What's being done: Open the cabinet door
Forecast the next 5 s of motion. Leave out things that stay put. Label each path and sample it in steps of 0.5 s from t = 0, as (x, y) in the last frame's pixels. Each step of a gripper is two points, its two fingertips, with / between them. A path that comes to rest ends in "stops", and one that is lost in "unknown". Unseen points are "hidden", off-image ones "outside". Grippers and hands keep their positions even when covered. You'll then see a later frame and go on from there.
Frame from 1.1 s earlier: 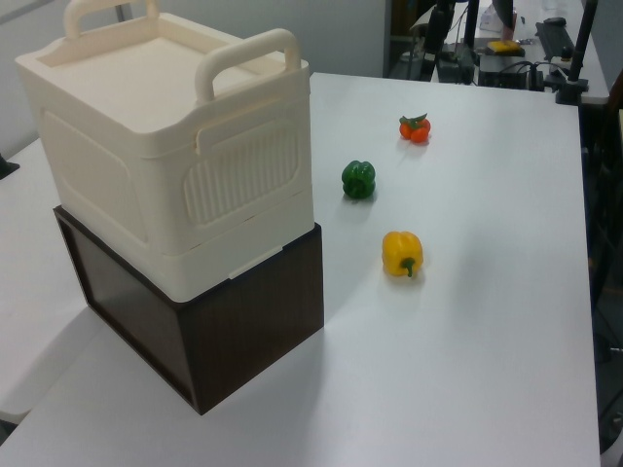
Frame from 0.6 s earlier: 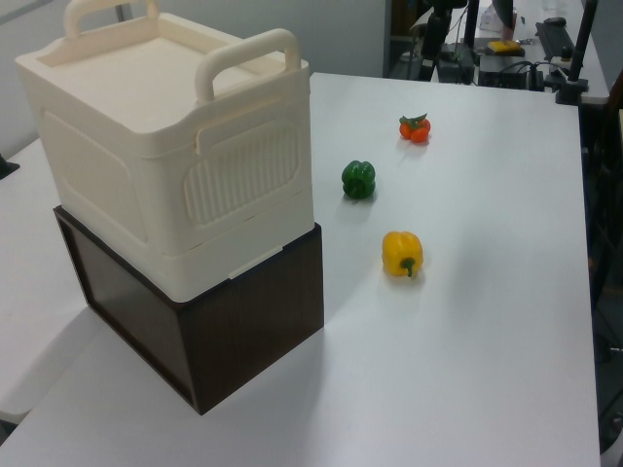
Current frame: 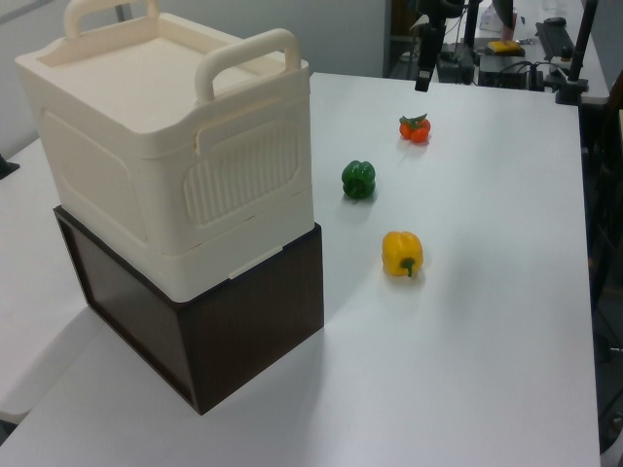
cream plastic cabinet door: hidden hidden hidden hidden hidden hidden hidden hidden hidden (260, 114) (268, 103)
gripper: (428, 74)/(423, 90) (423, 77)/(424, 94) (390, 95)/(403, 111) (364, 106)/(377, 121) (332, 122)/(343, 134) (311, 122)/(320, 133) (293, 127)/(299, 135) (294, 131)/(297, 135) (295, 131)/(299, 135) (318, 120)/(321, 123) (338, 102)/(339, 103)

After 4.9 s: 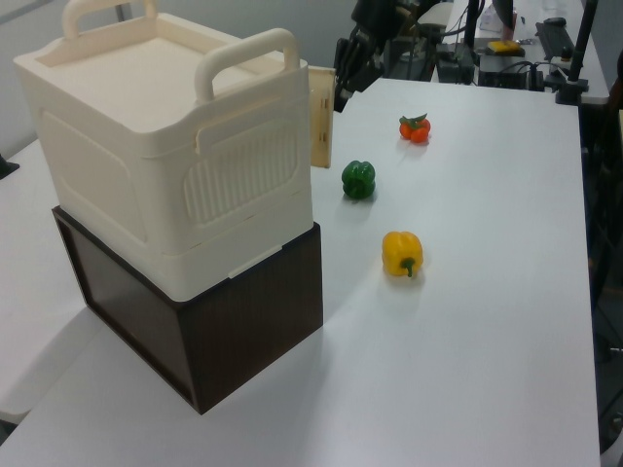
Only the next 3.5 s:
cream plastic cabinet door: (268, 106) (271, 93) (268, 86) stops
gripper: (335, 109)/(336, 110) (344, 90)/(344, 90) (338, 71)/(338, 71) (323, 60)/(323, 61) (321, 46)/(321, 47) (387, 41)/(385, 46) (453, 36)/(448, 43) (457, 48)/(448, 55)

